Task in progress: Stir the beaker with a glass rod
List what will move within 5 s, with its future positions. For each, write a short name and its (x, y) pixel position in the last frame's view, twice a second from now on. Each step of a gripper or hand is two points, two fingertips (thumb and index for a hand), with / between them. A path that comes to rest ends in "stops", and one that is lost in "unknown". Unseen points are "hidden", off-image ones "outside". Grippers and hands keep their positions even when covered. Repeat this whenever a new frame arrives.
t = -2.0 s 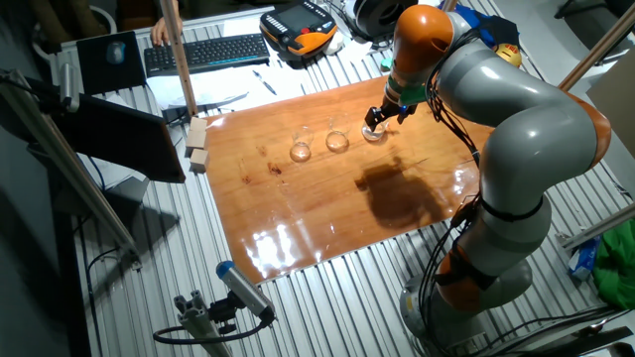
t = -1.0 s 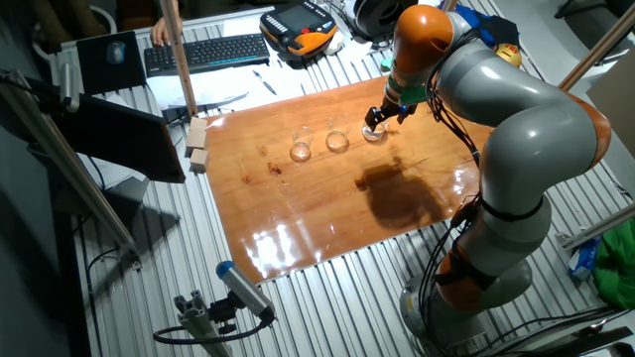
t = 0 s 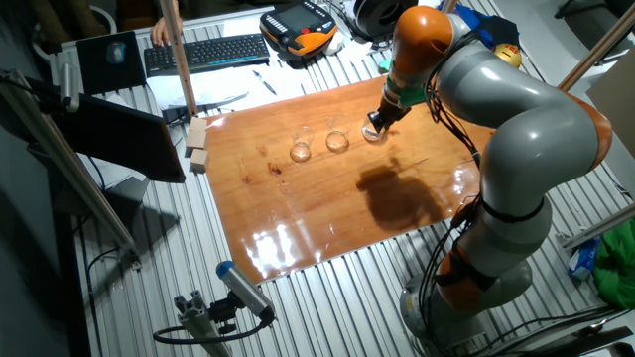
gripper: (376, 131)/(384, 128) (379, 130)/(379, 130) (383, 125)/(383, 125) (384, 120)/(384, 120) (386, 114)/(386, 114) (386, 113)/(386, 113) (390, 111)/(390, 111) (392, 110)/(392, 110) stops

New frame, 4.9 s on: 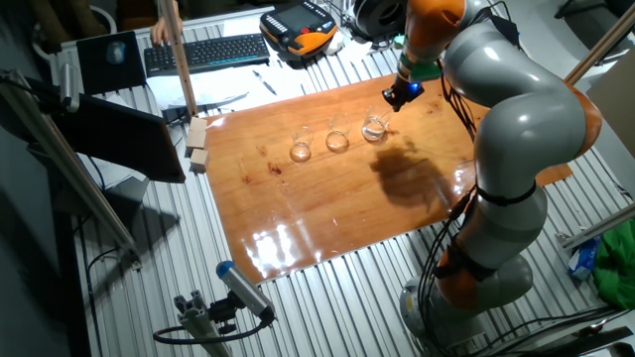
human hand: (173, 41)/(162, 45) (195, 16)/(186, 28) outside outside outside outside outside outside outside outside outside
gripper: (394, 110)/(394, 110) (403, 104)/(403, 104) (406, 104)/(406, 104) (409, 97)/(409, 97) (411, 99)/(411, 99) (408, 104)/(408, 104) (408, 104)/(408, 104) (407, 105)/(407, 105) (404, 106)/(410, 105) stops

